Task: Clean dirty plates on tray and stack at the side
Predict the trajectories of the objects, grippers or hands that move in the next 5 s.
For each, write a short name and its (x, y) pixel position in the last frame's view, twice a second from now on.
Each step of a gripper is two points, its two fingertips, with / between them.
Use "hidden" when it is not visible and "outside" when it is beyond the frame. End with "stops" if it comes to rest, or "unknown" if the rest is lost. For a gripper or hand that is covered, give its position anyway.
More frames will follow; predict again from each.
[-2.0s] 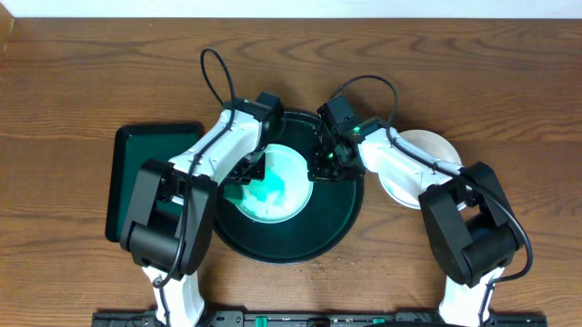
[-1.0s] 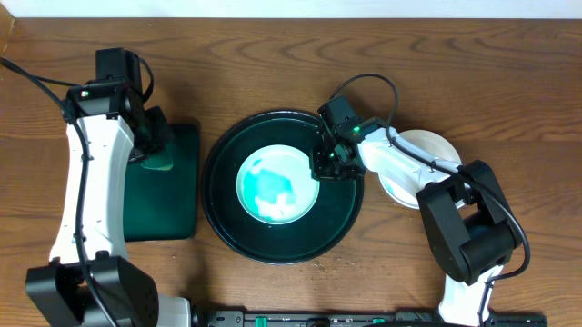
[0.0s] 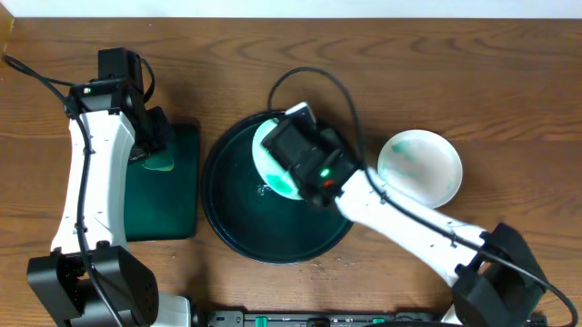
white plate with green smears: (286, 159) (288, 139) (279, 150) (301, 154) (387, 145) (419, 169) stops
green sponge: (159, 155) (159, 155) (159, 155) (159, 156) (160, 160) (160, 166) (159, 172) (166, 176) stops
robot's left gripper: (152, 145)/(155, 144) (152, 145)/(155, 144) (153, 145)/(155, 144) (153, 145)/(155, 144) (153, 150)/(156, 149) (154, 158)/(156, 157) (153, 164)/(162, 162) (143, 158)/(174, 148) (136, 145)/(170, 133) stops
robot's right gripper: (318, 139)/(318, 139) (311, 130)/(311, 130) (307, 138)/(307, 138) (329, 125)/(329, 125) (452, 148)/(452, 148) (456, 178)/(467, 183) (456, 154)/(477, 164) (466, 135)/(492, 146) (485, 147)/(543, 167) (507, 147)/(575, 160) (445, 167)/(501, 163)

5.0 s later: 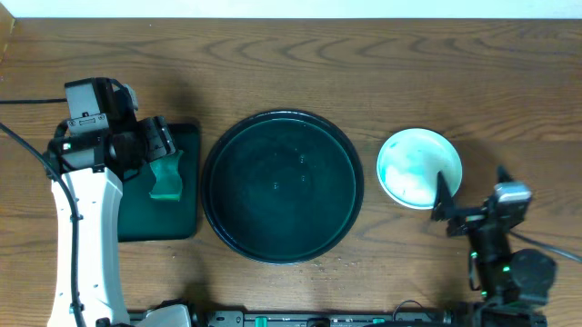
robot's left gripper: (135, 145)/(170, 133) (136, 145)/(170, 133) (135, 145)/(170, 133) (135, 143)/(169, 131) (142, 131)/(180, 127) (158, 170)/(196, 170) (158, 180)/(197, 179) (158, 185)/(196, 185) stops
robot's right gripper: (441, 171)/(496, 166) (429, 186)/(479, 183) stops

